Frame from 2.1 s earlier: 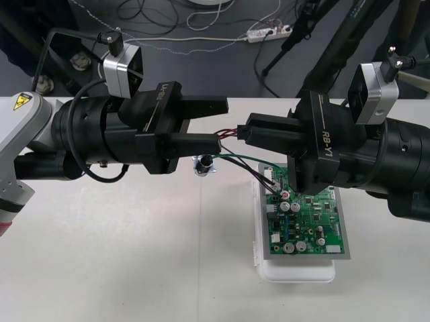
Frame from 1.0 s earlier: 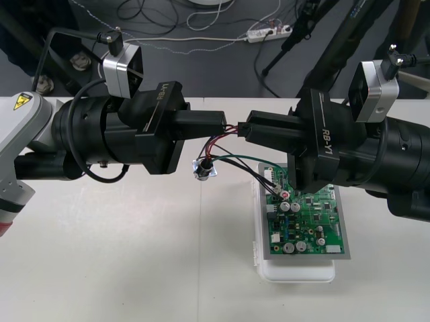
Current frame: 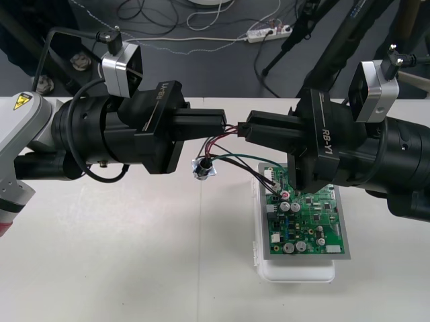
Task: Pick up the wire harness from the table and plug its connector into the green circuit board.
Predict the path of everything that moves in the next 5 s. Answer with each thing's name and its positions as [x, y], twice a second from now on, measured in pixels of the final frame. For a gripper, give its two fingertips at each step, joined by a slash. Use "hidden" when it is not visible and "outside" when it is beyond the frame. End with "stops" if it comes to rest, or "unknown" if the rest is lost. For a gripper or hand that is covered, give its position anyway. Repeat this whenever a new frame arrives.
wire harness: [228, 155] [228, 154] [228, 154] [228, 154] [228, 154] [228, 154] [228, 154] [229, 152] [226, 151] [219, 153] [209, 175]
left gripper: [224, 118]/[223, 125] [230, 96]/[220, 152] [233, 94]/[221, 155] [233, 96]/[222, 158] [233, 96]/[222, 158] [233, 113]/[230, 129] [233, 115]/[231, 125] [232, 115]/[232, 122] [227, 115]/[226, 122] [217, 115]/[217, 121] [205, 142]/[205, 149]
right gripper: [249, 120]/[246, 132] [249, 120]/[246, 132] [249, 120]/[246, 132] [249, 120]/[246, 132] [249, 120]/[246, 132] [249, 119]/[245, 131] [249, 116]/[245, 128] [249, 104]/[245, 136] [250, 91]/[246, 149] [251, 85]/[247, 153] [270, 118]/[274, 183]

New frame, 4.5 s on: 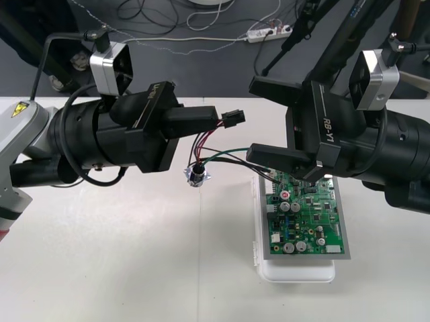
wire harness: [219, 153] [209, 175] [198, 197] [192, 212] [192, 218] [192, 223] [203, 223] [215, 224] [222, 220] [228, 218] [233, 218]
left gripper: [217, 115]/[217, 121] [205, 142]/[205, 149] [193, 170]/[193, 176] [185, 190]/[185, 195] [184, 200]/[184, 205] [183, 209]/[183, 214] [194, 213]/[193, 218] [209, 212]/[209, 217] [224, 208]/[223, 212] [235, 206]/[234, 211] [244, 209]/[242, 214]
right gripper: [251, 85]/[247, 153] [270, 118]/[274, 183] [290, 151]/[302, 214] [311, 170]/[325, 230] [334, 168]/[345, 224] [356, 167]/[364, 218] [370, 166]/[377, 214] [365, 170]/[371, 216] [355, 175]/[360, 221] [348, 180]/[352, 226] [344, 184]/[348, 231]

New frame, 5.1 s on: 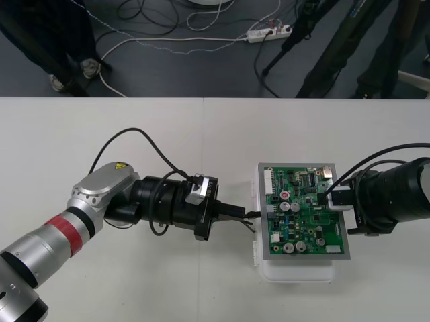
left gripper: [245, 210]/[244, 215] [250, 210]/[249, 215] [254, 211]/[253, 216] [255, 210]/[254, 215] [256, 209]/[256, 214] [258, 209]/[257, 214] [260, 209]/[258, 214] [260, 207]/[259, 215] [261, 194]/[259, 227] [254, 183]/[249, 232] [241, 179]/[235, 229]

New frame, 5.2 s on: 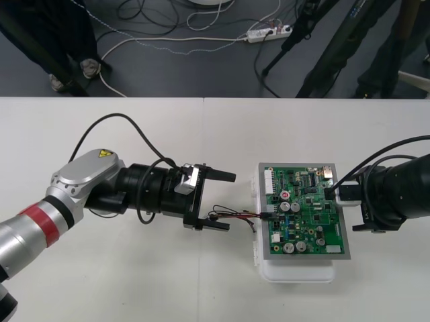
left gripper: [235, 178]/[229, 227] [201, 180]/[193, 229] [148, 174]/[140, 222] [98, 163]/[88, 213] [67, 166]/[51, 220] [43, 148]/[28, 205] [19, 130]/[5, 190] [9, 125]/[0, 186] [2, 124]/[0, 184] stops
right gripper: [348, 182]/[353, 228] [362, 174]/[368, 220] [383, 168]/[394, 221] [392, 154]/[407, 211] [406, 139]/[427, 200] [416, 134]/[428, 196] [426, 130]/[429, 192] outside outside outside outside

